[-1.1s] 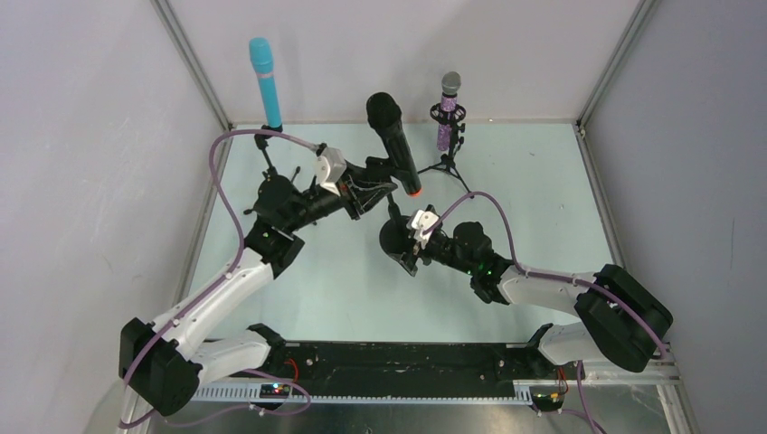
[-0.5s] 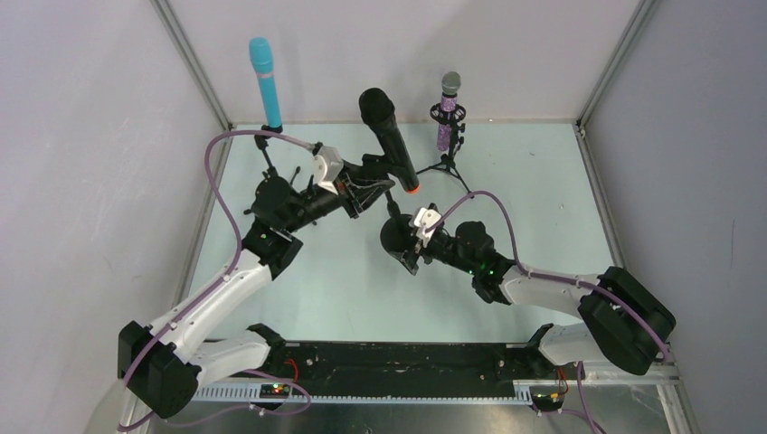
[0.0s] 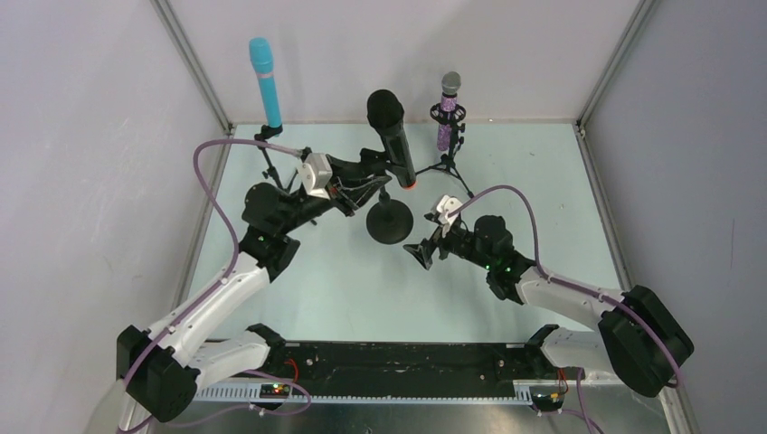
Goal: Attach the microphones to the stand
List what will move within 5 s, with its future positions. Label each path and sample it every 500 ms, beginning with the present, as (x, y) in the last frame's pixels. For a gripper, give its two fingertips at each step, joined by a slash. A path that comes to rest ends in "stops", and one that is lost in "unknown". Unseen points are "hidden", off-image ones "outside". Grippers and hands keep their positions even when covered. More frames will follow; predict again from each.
black microphone with orange end: (391, 137) (398, 140) (411, 152) (417, 156) (421, 160) stops
black round-base microphone stand: (387, 204) (385, 205) (387, 214) (396, 216) (402, 221) stops
robot's left gripper: (385, 166)/(390, 174) (386, 168)/(391, 176) (395, 179)/(400, 187) (403, 181)/(407, 188) (409, 186)/(412, 193) (407, 182)/(415, 198) (391, 183)/(408, 213) (352, 184)/(379, 205) (290, 195)/(325, 201) (265, 218)/(299, 215) (259, 215)/(295, 211)
robot's right gripper: (404, 245)/(423, 216) (412, 241)/(433, 213) (420, 240)/(442, 214) (425, 239)/(448, 214) (426, 241)/(449, 216) (427, 242)/(450, 218) (427, 241)/(450, 217) (440, 229)/(466, 207) (479, 221)/(513, 211) (503, 227)/(536, 226) (509, 220)/(542, 222)

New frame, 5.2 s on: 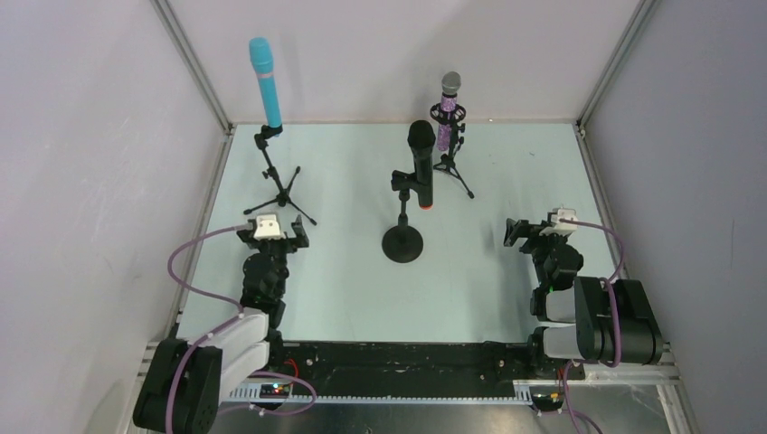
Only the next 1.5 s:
robot's left gripper: (262, 217)/(297, 214) (254, 212)/(290, 208) (240, 216)/(275, 208) (252, 223)/(286, 217)

